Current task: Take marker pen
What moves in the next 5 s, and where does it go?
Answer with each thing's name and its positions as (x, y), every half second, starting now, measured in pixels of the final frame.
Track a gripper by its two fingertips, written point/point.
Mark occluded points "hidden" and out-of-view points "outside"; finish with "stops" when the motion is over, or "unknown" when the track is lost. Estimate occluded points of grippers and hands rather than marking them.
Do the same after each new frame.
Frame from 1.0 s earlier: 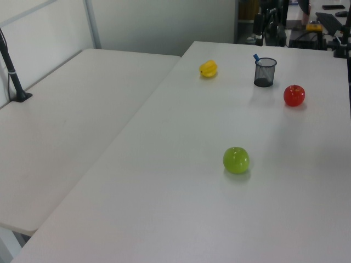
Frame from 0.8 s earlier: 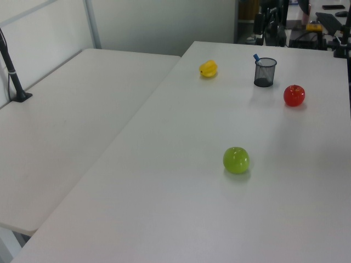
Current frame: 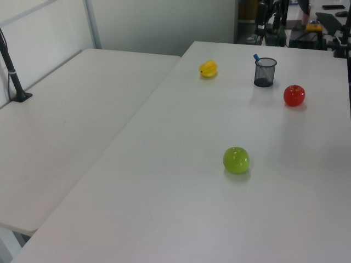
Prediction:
blue and white marker pen: (263, 68) (263, 68) (263, 68) (263, 68) (263, 68) (263, 68) (263, 68) (263, 68) (263, 68) (262, 66) (258, 54)
gripper: (275, 29)/(262, 36) (275, 29)/(262, 36) (275, 29)/(262, 36) (268, 25)/(254, 30) (268, 27)/(254, 33) (267, 37)/(256, 43) (262, 49)/(256, 53) (260, 54)/(256, 58) (257, 57)/(253, 61) (254, 57)/(252, 58) (251, 35)/(249, 36)

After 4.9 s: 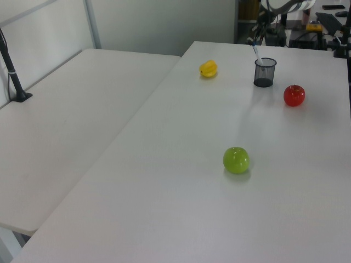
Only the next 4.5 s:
blue and white marker pen: (259, 57) (256, 43) (256, 51) (253, 80) (250, 113) (247, 132) (247, 132) (250, 125) (253, 120) (252, 122)
gripper: (251, 43)/(249, 44) (249, 28)/(247, 29) (247, 36)/(244, 37) (240, 69)/(238, 70) (235, 101)/(234, 103) (230, 127)/(228, 128) (227, 125)/(221, 133) (227, 106)/(217, 118) (246, 65)/(234, 75) (268, 39)/(254, 46)

